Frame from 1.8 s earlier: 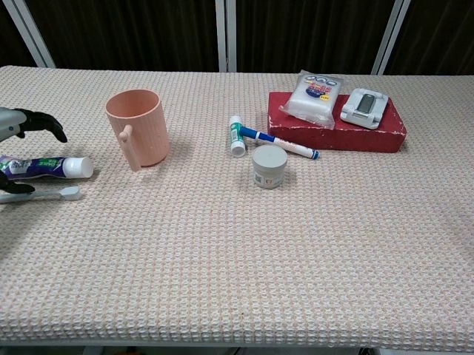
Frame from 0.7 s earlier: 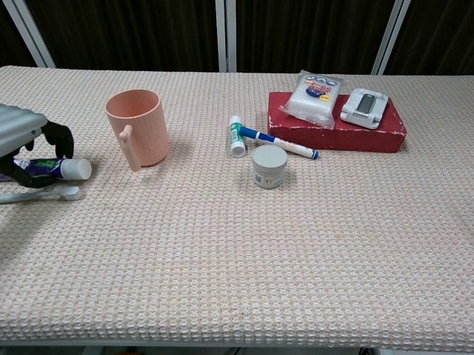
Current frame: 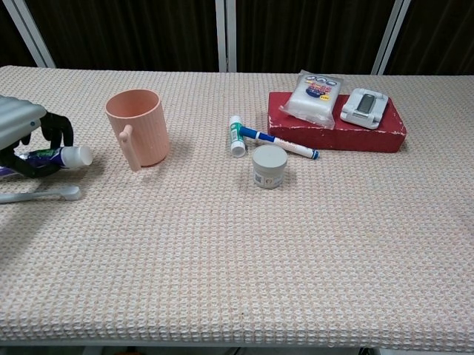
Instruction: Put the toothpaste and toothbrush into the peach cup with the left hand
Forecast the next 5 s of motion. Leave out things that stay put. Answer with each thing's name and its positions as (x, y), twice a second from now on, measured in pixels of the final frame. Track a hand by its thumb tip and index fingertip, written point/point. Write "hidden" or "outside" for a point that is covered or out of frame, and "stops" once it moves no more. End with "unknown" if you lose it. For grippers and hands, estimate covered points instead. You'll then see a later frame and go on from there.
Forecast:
purple toothpaste tube: (43, 161) (22, 89) (45, 39) (104, 36) (121, 48) (133, 84) (131, 96) (127, 104) stops
left robot hand: (59, 167)/(69, 145) (28, 84)/(27, 66) (44, 21)/(38, 11) (102, 12)/(97, 6) (120, 26)/(114, 18) (130, 72)/(124, 52) (124, 86)/(121, 63) (118, 97)/(129, 75) (82, 79)/(91, 45) (33, 143)/(51, 106) (4, 207)/(29, 175)

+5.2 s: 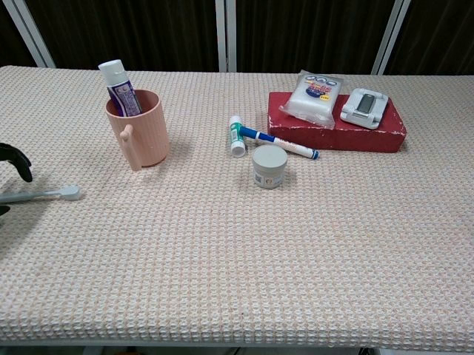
white toothbrush: (25, 197) (25, 196) (24, 197) (23, 199) (23, 200) (21, 196) (16, 170) (7, 121) (4, 32) (75, 15) (112, 24)
left robot hand: (9, 209)/(30, 180) (16, 205)/(31, 187) (18, 202)/(24, 192) (17, 203)/(22, 195) (18, 205)/(23, 196) (18, 200)/(22, 191) (13, 174)/(20, 169) (3, 126)/(15, 126) (0, 30)/(16, 28) (69, 4)/(83, 10) (108, 12)/(118, 20)

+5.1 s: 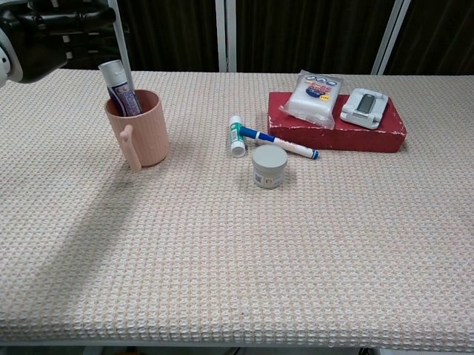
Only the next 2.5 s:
white toothbrush: (117, 27) (119, 32) (120, 38) (121, 50) (151, 100) (150, 100)
left robot hand: (114, 15)/(123, 22) (116, 20)/(125, 30) (117, 32)/(126, 41) (118, 43)/(128, 51) (104, 26)/(123, 26) (11, 4)/(26, 0)

